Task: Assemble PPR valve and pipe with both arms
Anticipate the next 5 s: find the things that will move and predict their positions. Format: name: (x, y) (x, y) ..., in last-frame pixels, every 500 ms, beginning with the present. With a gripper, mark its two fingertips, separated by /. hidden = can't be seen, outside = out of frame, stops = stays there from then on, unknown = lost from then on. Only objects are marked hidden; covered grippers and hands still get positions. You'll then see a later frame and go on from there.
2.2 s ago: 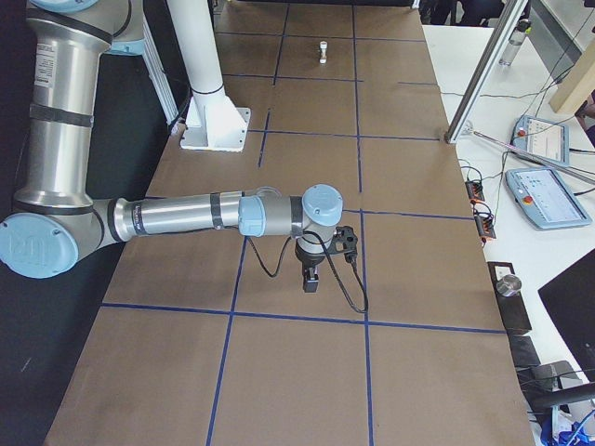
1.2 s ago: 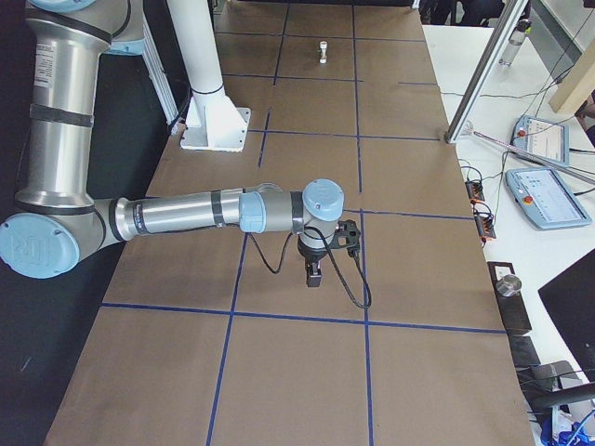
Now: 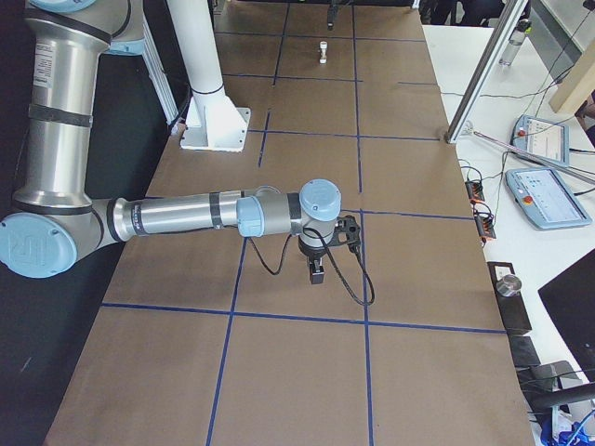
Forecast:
white PPR valve: (323, 52) (323, 52) (323, 52) (323, 52) (323, 51) (324, 51) (326, 49) (330, 69) (333, 93) (331, 107) (328, 120)
robot's left gripper: (332, 26)/(329, 35) (325, 38)/(321, 46) (323, 43)/(320, 52) (321, 49)/(318, 58) (322, 55)/(318, 63) (321, 58)/(319, 62) (324, 55)/(322, 59) (333, 66)/(331, 70) (331, 95)/(330, 101) (329, 117)/(328, 123) (326, 126)/(325, 132)

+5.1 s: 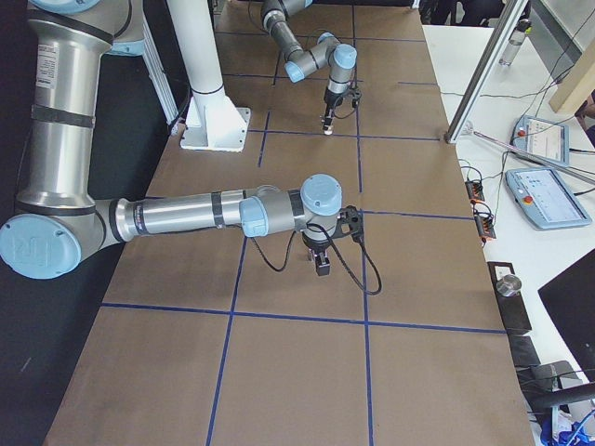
robot's left gripper: (325, 126)/(324, 133) (323, 128)/(322, 134) (323, 128)/(322, 134) (324, 127)/(322, 134) (325, 123)/(323, 135) (328, 113)/(326, 124) (330, 94)/(327, 104) (331, 79)/(329, 87) (332, 75)/(330, 83) stops
robot's right gripper: (313, 240)/(320, 269) (313, 240)/(320, 269) (312, 239)/(320, 268) (312, 237)/(319, 266) (312, 237)/(319, 266) (312, 237)/(319, 266) (311, 234)/(318, 263) (312, 225)/(315, 252) (313, 238)/(315, 262) (311, 244)/(313, 268) (310, 252)/(311, 261)

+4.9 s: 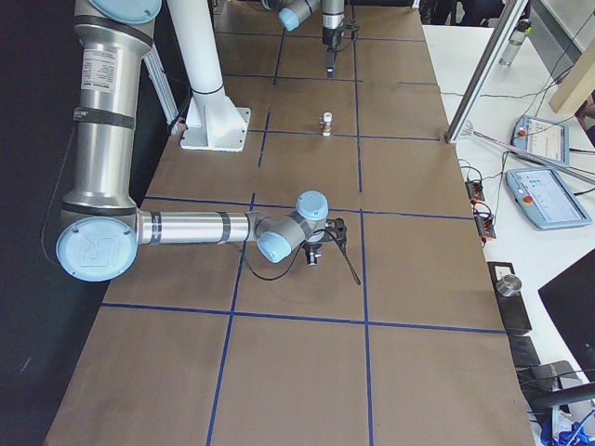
small metal pipe fitting: (315, 256) (321, 216) (327, 177) (330, 140) (327, 108) stops
robot's left gripper: (331, 73)/(329, 81) (331, 73)/(328, 80) (329, 68)/(326, 75) (328, 62)/(326, 70) (329, 57)/(326, 66) stops
robot's right gripper: (309, 251)/(311, 262) (312, 245)/(313, 252) (322, 196)/(322, 203) (326, 132)/(324, 137) (325, 105)/(323, 110) (327, 106)/(324, 110) stops

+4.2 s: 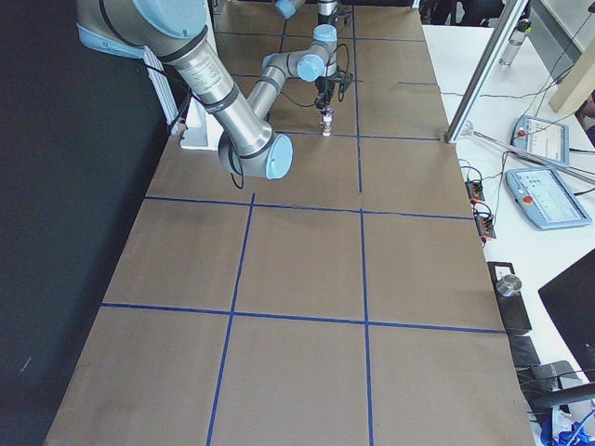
robot's left gripper: (327, 56)/(325, 64) (327, 55)/(325, 64) (327, 55)/(325, 63) (327, 55)/(324, 63) (327, 55)/(324, 63) (327, 55)/(324, 63) (327, 55)/(324, 63) (327, 54)/(324, 62) (326, 54)/(324, 62) (326, 52)/(323, 60) (333, 39)/(329, 48)
robot's right gripper: (326, 111)/(323, 114) (326, 111)/(323, 114) (326, 110)/(324, 114) (326, 110)/(324, 114) (326, 111)/(324, 115) (326, 111)/(324, 115) (327, 112)/(324, 116) (329, 105)/(321, 118) (325, 101)/(316, 116) (324, 126)/(316, 144) (334, 172)/(331, 193)

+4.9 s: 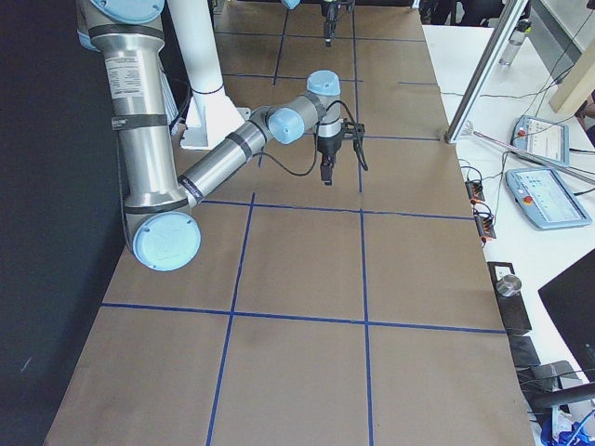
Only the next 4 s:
robot's left gripper: (332, 42)/(328, 50) (344, 21)/(337, 28) outside/(343, 2) outside outside outside outside outside outside
robot's right gripper: (333, 165)/(329, 186) (341, 218)/(343, 244) (339, 281)/(345, 313) (334, 293)/(340, 327) (331, 286)/(335, 319) (329, 285)/(333, 318) (331, 284)/(335, 317) (333, 283)/(338, 316) (341, 279)/(348, 311)

